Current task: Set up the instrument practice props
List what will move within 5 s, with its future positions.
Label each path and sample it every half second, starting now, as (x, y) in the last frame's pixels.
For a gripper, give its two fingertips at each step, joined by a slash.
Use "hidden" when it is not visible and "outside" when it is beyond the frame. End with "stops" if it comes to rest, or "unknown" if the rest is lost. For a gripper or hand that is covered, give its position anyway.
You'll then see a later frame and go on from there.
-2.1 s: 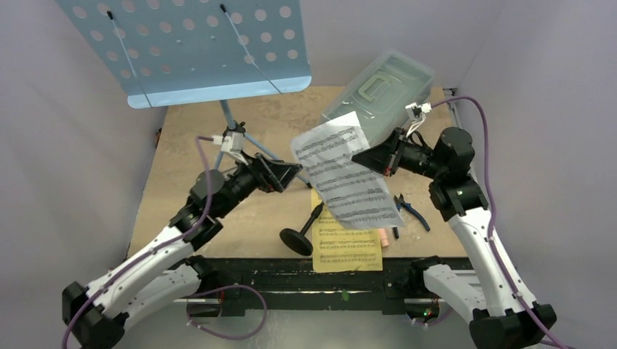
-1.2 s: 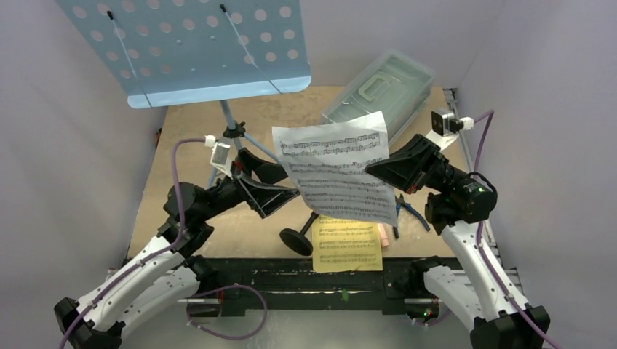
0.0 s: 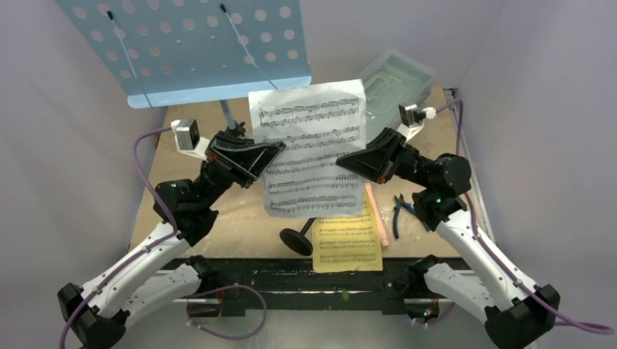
white sheet music: (310, 150) (314, 74) (321, 39) (326, 28) (319, 27) (305, 25) (273, 28) (256, 31) (251, 33) stops
robot's left gripper: (282, 139)/(282, 141) (197, 98)/(223, 107) (226, 78)/(257, 79) (247, 63)/(266, 60) (261, 56)/(267, 55) (263, 61)/(264, 61) (266, 61)/(267, 61) (266, 60)/(267, 61) (266, 60)/(267, 60) (249, 67)/(271, 69) (209, 123)/(236, 131)
robot's right gripper: (338, 159)/(337, 159) (343, 76)/(343, 76) (337, 3)/(337, 3) (356, 5)/(356, 5) (349, 1)/(349, 1) outside (295, 5)/(295, 5) (284, 13)/(284, 13) (278, 18)/(278, 17) (284, 33)/(310, 9) (323, 126)/(347, 110)

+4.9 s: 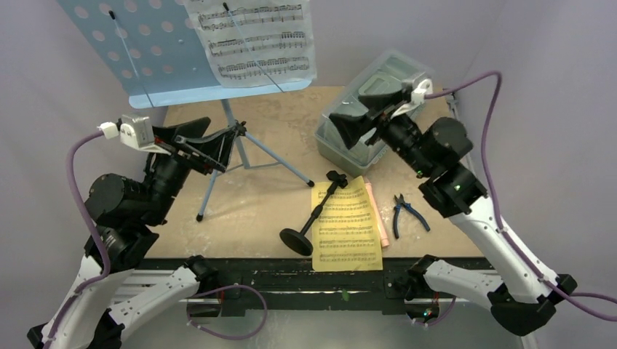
yellow sheet music: (346, 227) (346, 227) (346, 227) (346, 227) (346, 227) (346, 227) (334, 192) (324, 181) (318, 205) (299, 190) (272, 160)
robot's left gripper: (211, 117)/(238, 124) (220, 163)/(247, 166) (229, 169)/(255, 170) (238, 171)/(263, 172) (257, 173)/(281, 174) (255, 172)/(278, 173) (261, 170)/(284, 171) (268, 159)/(276, 184) (263, 157)/(269, 190) (272, 152)/(272, 153) (229, 131)/(229, 132)
robot's right gripper: (329, 112)/(356, 96) (288, 178)/(304, 168) (293, 165)/(305, 160) (303, 162)/(327, 151) (361, 186)/(380, 187) (361, 188)/(365, 188) (373, 158)/(373, 158) (353, 153)/(353, 153) (357, 148)/(357, 148) (345, 169)/(331, 154) (301, 171)/(296, 165)

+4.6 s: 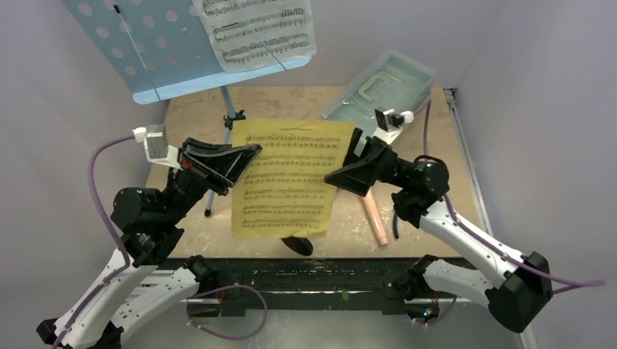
yellow sheet music: (288, 178) (266, 153) (224, 38) (217, 34) (202, 35) (188, 36) (187, 35) (184, 35) (181, 36) (171, 38) (166, 46)
robot's left gripper: (259, 142)/(260, 143) (228, 126)/(228, 127) (111, 103)/(139, 92) (168, 103)/(204, 95) (145, 96)/(187, 84) (140, 80)/(179, 69) (143, 68)/(167, 60) (141, 61)/(155, 56) (142, 63)/(144, 62) (146, 65)/(147, 64) (147, 64)/(149, 63)
robot's right gripper: (326, 175)/(314, 161) (294, 149)/(294, 149) (256, 10)/(256, 10) (237, 14)/(237, 14) (215, 22)/(215, 22) (211, 26)/(211, 26) (211, 17)/(211, 17) (204, 22)/(204, 22) (207, 19)/(207, 19) (198, 24)/(198, 24) (179, 43)/(197, 24)

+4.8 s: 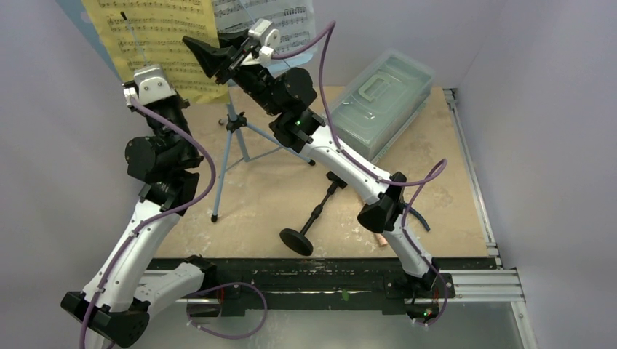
yellow sheet music: (157, 44) (183, 50) (209, 56) (191, 53) (183, 48) (189, 42) (208, 62) (239, 112) (268, 237) (265, 246) (262, 244)
robot's left gripper: (148, 64)/(150, 64) (146, 64)/(148, 63) (147, 63)/(149, 63) (149, 70)/(174, 64) (146, 74)/(185, 70) (184, 67)/(220, 68) (202, 54)/(236, 53) (184, 51)/(219, 47) (187, 52)/(222, 48) (219, 75)/(250, 78) (251, 131)/(274, 138)
robot's right gripper: (184, 37)/(191, 30) (180, 47)/(210, 22) (211, 34)/(244, 19) (217, 23)/(217, 23) (209, 13)/(209, 13) (211, 1)/outside (205, 12)/outside (246, 18)/(278, 3) (256, 69)/(283, 60) (281, 170)/(301, 155) (291, 202)/(313, 194)

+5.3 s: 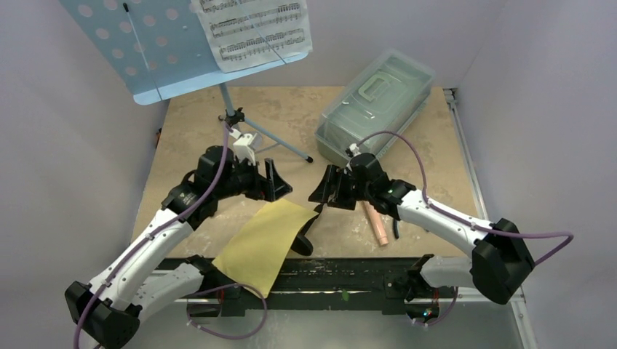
yellow sheet music: (262, 244) (258, 245) (273, 187) (281, 156) (283, 162) (321, 128) (309, 112) (300, 114) (287, 114) (274, 89) (224, 44)
robot's left gripper: (271, 183)/(291, 188) (276, 190)/(298, 198) (261, 154)/(292, 170) (266, 145)/(278, 150) (280, 147)/(281, 147) (309, 125)/(310, 125) (288, 125)/(288, 125) (271, 124)/(272, 125) (267, 124)/(267, 125) (217, 103)/(243, 109) (142, 119)/(175, 110)
robot's right gripper: (309, 199)/(327, 204) (297, 212)/(297, 212) (288, 123)/(288, 123) (291, 128)/(291, 128) (341, 133)/(370, 127) (326, 176)/(337, 157) (347, 185)/(339, 157) (349, 169)/(342, 141) (345, 156)/(331, 134) (313, 86)/(313, 86) (239, 31)/(239, 31)

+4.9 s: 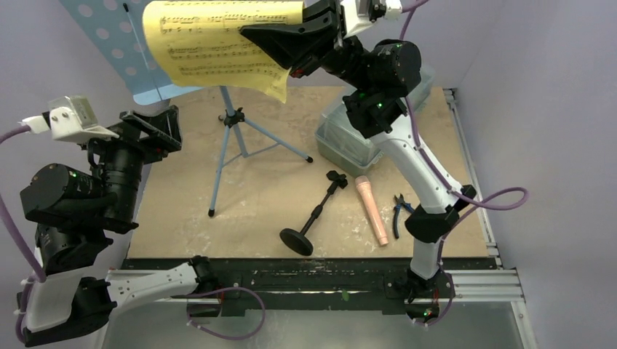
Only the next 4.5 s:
yellow sheet music: (225, 44) (221, 41) (219, 45) (221, 41) (219, 35) (215, 29) (197, 30) (192, 32) (201, 39) (208, 39)
robot's left gripper: (142, 114)/(175, 105) (147, 132)/(180, 122) (206, 130)/(244, 132) (233, 98)/(274, 105) (253, 100)/(287, 113) (200, 75)/(244, 78) (156, 77)/(202, 70) (155, 59)/(198, 54) (158, 32)/(199, 25) (168, 3)/outside
robot's right gripper: (243, 28)/(243, 28) (236, 24)/(236, 24) (240, 44)/(240, 44) (247, 33)/(247, 33) (258, 37)/(258, 37) (244, 15)/(244, 15) (229, 18)/(229, 18) (222, 24)/(222, 24) (219, 33)/(219, 33) (218, 34)/(218, 34)

